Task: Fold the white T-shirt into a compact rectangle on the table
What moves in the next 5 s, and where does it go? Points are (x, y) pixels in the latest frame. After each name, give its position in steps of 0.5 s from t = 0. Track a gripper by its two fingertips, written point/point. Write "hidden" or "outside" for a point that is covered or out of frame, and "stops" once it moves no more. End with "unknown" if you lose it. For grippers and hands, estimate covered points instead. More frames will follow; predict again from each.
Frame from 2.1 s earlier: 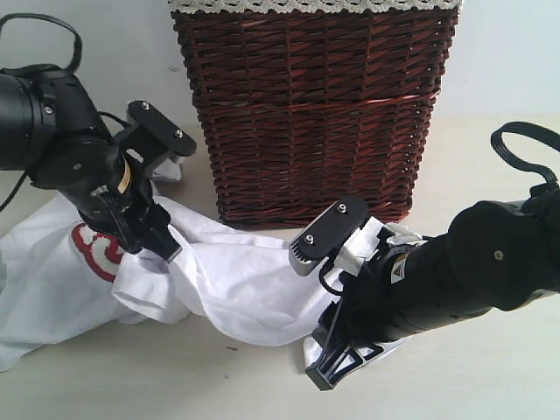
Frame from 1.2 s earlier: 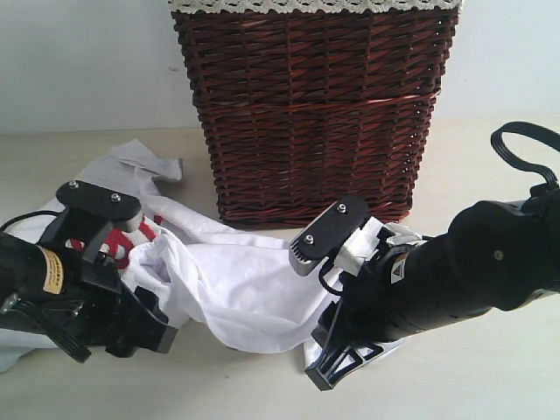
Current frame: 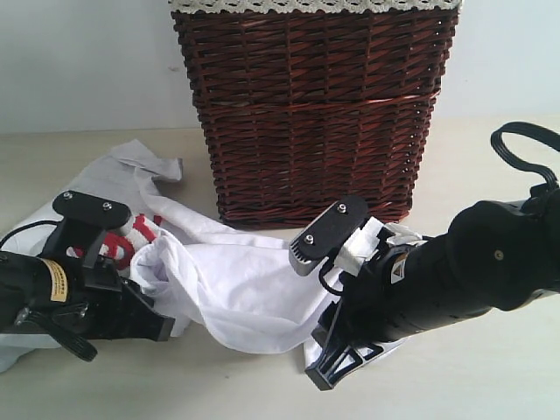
white T-shirt with red lettering: (157, 276) (157, 286) (156, 295) (156, 302) (156, 305) (156, 307) (155, 309) (153, 312) (150, 319) (147, 325) (147, 325)
robot's left gripper: (140, 311)/(150, 315) (82, 298)/(85, 299) outside (61, 395)/outside (2, 390)/outside outside outside outside outside outside (29, 399)/outside

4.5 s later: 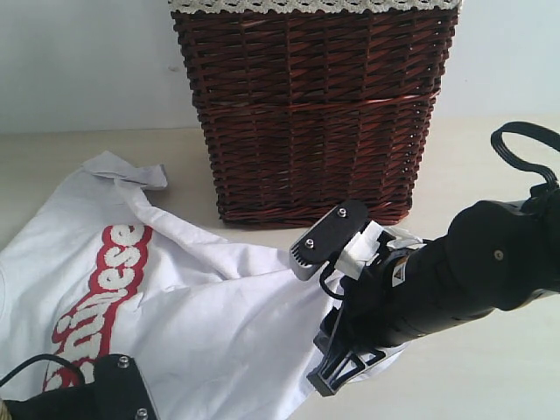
white T-shirt with red lettering: (147, 325) (147, 325) (147, 325) (138, 325) (126, 325) (127, 324) (130, 322) stops
robot's left gripper: outside (29, 399)/outside outside outside outside (71, 191)/(84, 187) (90, 195)/(103, 192) (91, 197)/(103, 194) (170, 307)/(179, 314) (286, 325)/(302, 349) (276, 353)/(293, 384)
robot's right gripper: (312, 351)/(336, 322) (312, 351)/(336, 322) (312, 351)/(336, 322) (312, 351)/(336, 322) (309, 341)/(334, 315) (335, 338)/(353, 324) (337, 268)/(338, 266) (296, 349)/(299, 326) (358, 298)/(374, 267) (410, 225)/(432, 210) (402, 225)/(424, 211)

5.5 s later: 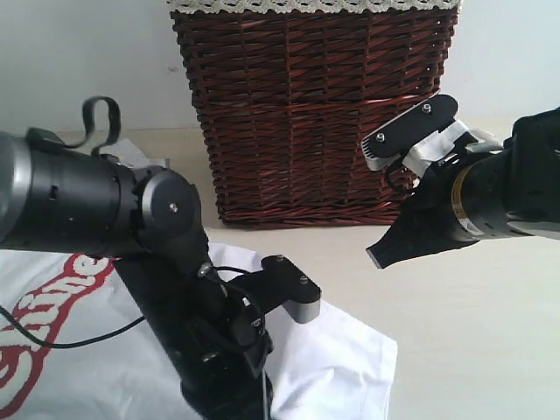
white T-shirt with red lettering: (142, 331) (145, 335) (147, 338) (154, 336) (169, 331) (220, 319) (220, 320) (216, 321) (205, 324) (201, 328) (199, 329)
robot's left gripper: outside outside outside (198, 384)/(199, 385) (131, 302)/(132, 302) (125, 300)/(126, 301) (92, 308)/(93, 308) outside outside outside outside
robot's right gripper: (401, 226)/(422, 212) (370, 273)/(370, 273) (289, 328)/(313, 296) (281, 337)/(304, 306) (297, 281)/(298, 280) (359, 221)/(376, 200) (365, 243)/(397, 213) (377, 240)/(381, 237) (385, 286)/(398, 277) (341, 340)/(341, 340) (337, 357)/(349, 335)

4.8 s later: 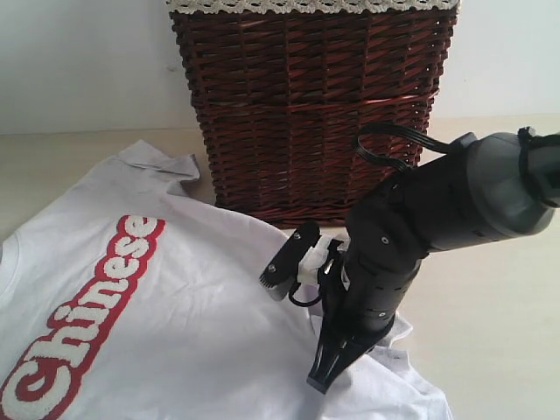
white T-shirt with red lettering: (199, 329) (199, 329) (200, 329) (203, 328) (193, 340) (196, 341) (200, 339) (202, 337) (203, 336) (203, 336) (210, 328)
robot's right gripper: (339, 357)/(340, 355) (351, 336)/(375, 308) (362, 327)/(389, 304) (395, 296)/(396, 294) (317, 391)/(317, 390) (329, 375)/(351, 323) (333, 344)/(368, 304) (398, 277)/(438, 252) (397, 282)/(398, 282) (418, 299)/(418, 299) (422, 237)/(423, 237)

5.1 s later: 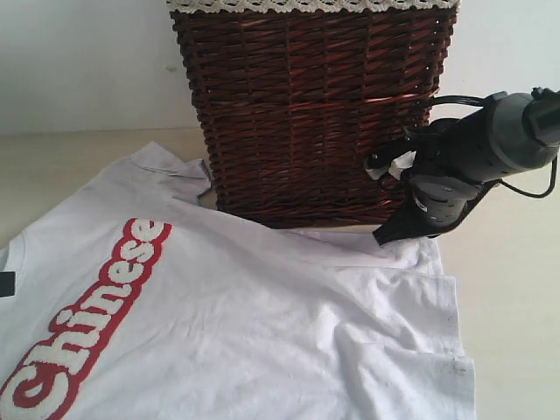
dark brown wicker basket: (315, 108) (320, 103) (310, 96) (303, 87) stops
robot's left gripper: outside outside outside outside outside outside outside outside (154, 178)/(154, 178) (174, 190)/(174, 190) (169, 171)/(169, 171)
robot's right gripper: (428, 228)/(428, 227) (404, 192)/(404, 192) (307, 152)/(307, 152) (300, 187)/(300, 187) (370, 257)/(371, 257) (406, 246)/(406, 246) (419, 241)/(420, 241) (420, 223)/(420, 223) (423, 195)/(423, 195) (416, 185)/(416, 184) (415, 183)/(415, 183)

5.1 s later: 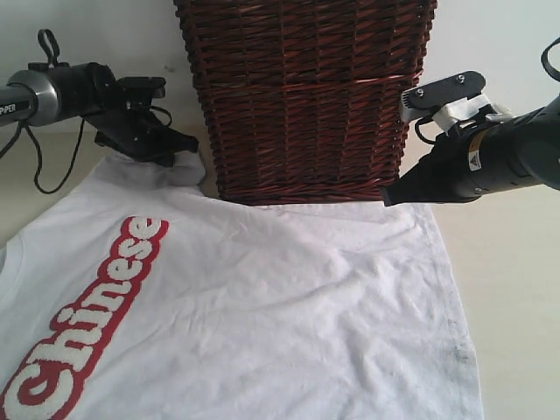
white T-shirt with red lettering: (219, 320) (219, 320) (220, 320) (222, 320) (214, 321) (178, 326) stops
robot's left gripper: (169, 162)/(170, 162) (152, 142)/(153, 142) (88, 160)/(89, 160) (41, 168)/(42, 168) outside outside outside (67, 204)/(68, 204) (90, 182)/(91, 182) (122, 158)/(123, 158) (75, 151)/(76, 151)
robot's right gripper: (415, 183)/(415, 183) (415, 183)/(416, 183) (416, 184)/(416, 184) (417, 186)/(417, 186) (420, 189)/(420, 189) stops

